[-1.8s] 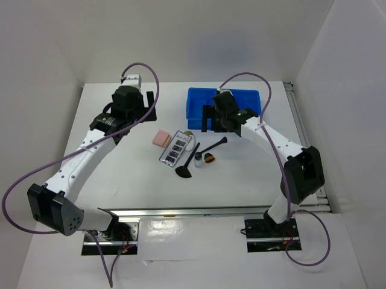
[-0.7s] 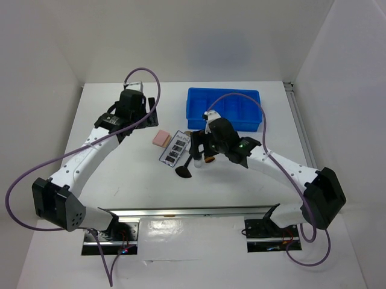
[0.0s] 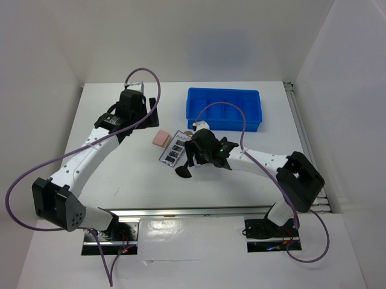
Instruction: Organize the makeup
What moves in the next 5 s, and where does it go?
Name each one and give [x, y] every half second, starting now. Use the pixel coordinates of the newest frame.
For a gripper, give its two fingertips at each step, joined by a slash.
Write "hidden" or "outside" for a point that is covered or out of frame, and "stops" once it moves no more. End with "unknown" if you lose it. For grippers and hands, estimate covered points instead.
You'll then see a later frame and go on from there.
small clear bottle with black cap: [198, 160] [198, 160] hidden [245, 98] [247, 104] [249, 107] [246, 105] [247, 109] stops
robot's left gripper: [136, 121]/[156, 119] [136, 121]/[156, 119] [137, 121]/[158, 120] [139, 120]/[159, 118] [143, 119]/[163, 118] [144, 119]/[164, 118] [145, 118]/[164, 117] [147, 120]/[167, 119] [143, 120]/[163, 119] [136, 127]/[155, 124] [136, 126]/[154, 123]
robot's right gripper: [189, 159]/[206, 154] [194, 158]/[202, 156] [194, 134]/[202, 132] [240, 91]/[248, 92] [245, 101]/[252, 102] [246, 105]/[253, 106] [240, 97]/[257, 99] [245, 93]/[247, 93] [195, 132]/[208, 130] [178, 146]/[192, 145] [175, 149]/[187, 150]

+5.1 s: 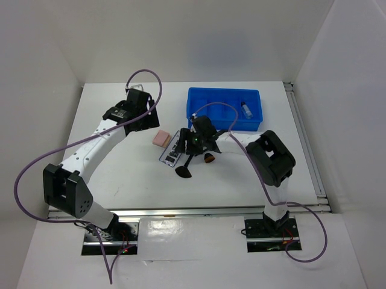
white card of bobby pins: [176, 148] [173, 149] [178, 140] [224, 111] [249, 113] [249, 112] [249, 111] [249, 111] [247, 110] [254, 104] [232, 97]
robot's right gripper: [175, 152]/[186, 153] [178, 154]/[180, 155] [179, 142]/[179, 142] [220, 106]/[220, 106] [238, 91]/[238, 91] [248, 111]/[262, 118] [264, 109]/[275, 118] [262, 111]/[268, 118] [264, 113]/[264, 114] [267, 103]/[267, 103] [243, 95]/[243, 95]

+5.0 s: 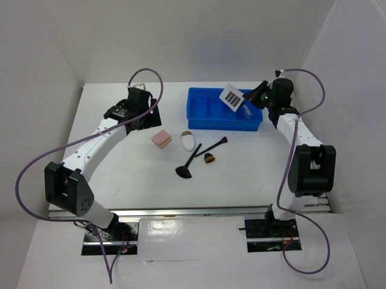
white card of bobby pins: [232, 98] [230, 92] [233, 97] [230, 107] [231, 108] [231, 108] [231, 108] [231, 108] [231, 108] [231, 108] hidden
white oval bottle with brown cap: [188, 141] [188, 141] [188, 141] [188, 141] [188, 141] [188, 141] [188, 141] [188, 141] [188, 141] [187, 135] [207, 118]
robot's left gripper: [139, 126]/[157, 122] [138, 125]/[157, 122] [138, 125]/[156, 122] [137, 125]/[156, 122] [137, 125]/[156, 122] [138, 124]/[157, 121] [133, 122]/[152, 118] stops
robot's right gripper: [245, 95]/[245, 95] [241, 91]/[241, 91] [240, 94]/[240, 94] [236, 107]/[237, 107] [227, 104]/[237, 108] [220, 95]/[227, 96] [182, 140]/[199, 135] [180, 142]/[197, 136] [182, 142]/[194, 138] [178, 138]/[191, 134] [192, 118]/[205, 116]

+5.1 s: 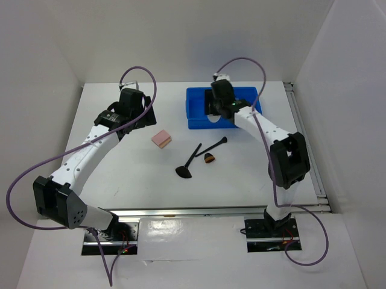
white oval bottle with brown cap: [213, 114] [242, 105] [246, 105] [245, 110] stops
short brown kabuki brush: [209, 158] [209, 158] [209, 158] [209, 158] [209, 158] [209, 158] [211, 158] [218, 160] stops
robot's right gripper: [207, 109]/[221, 108] [241, 97]/[254, 99] [240, 100]/[257, 103] [243, 97]/[248, 98] [194, 144]/[208, 143] [197, 158]/[214, 154] [205, 155]/[213, 154] [208, 153]/[212, 153] [204, 151]/[223, 148] [208, 155]/[226, 152] [207, 158]/[225, 155]

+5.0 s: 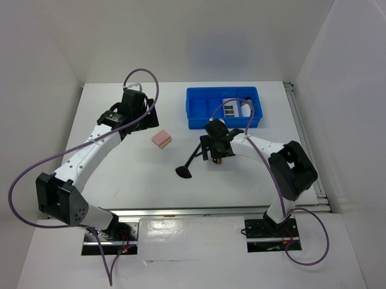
short brown kabuki brush: [217, 159] [216, 159] [217, 158] [217, 158] [217, 158] [217, 158] [216, 156] [205, 120] [198, 106] [192, 102] [192, 101]
robot's right gripper: [207, 158]/[225, 155] [208, 162]/[226, 160] [204, 161]/[222, 162] [205, 157]/[222, 158] [207, 157]/[222, 157] [210, 158]/[221, 157] [213, 156]/[221, 156] [200, 115]/[208, 115] [198, 103]/[207, 103] [205, 106]/[210, 106] [187, 146]/[203, 145]

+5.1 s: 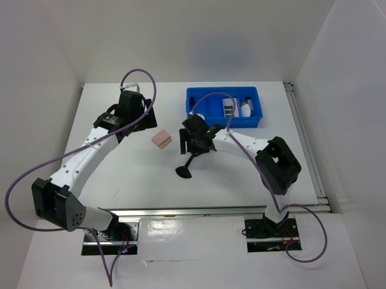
black fan brush: [188, 162] [187, 162] [185, 159] [188, 127] [195, 104] [198, 103] [197, 107] stops
robot's right gripper: [183, 152]/[197, 151] [182, 158]/[191, 158] [183, 162]/[185, 161] [187, 117]/[189, 116] [195, 95]/[197, 95] [193, 96]/[203, 97] [204, 86]/[205, 86] [195, 87]/[202, 87] [195, 97]/[202, 97] [197, 102]/[199, 102] [196, 106]/[199, 106]

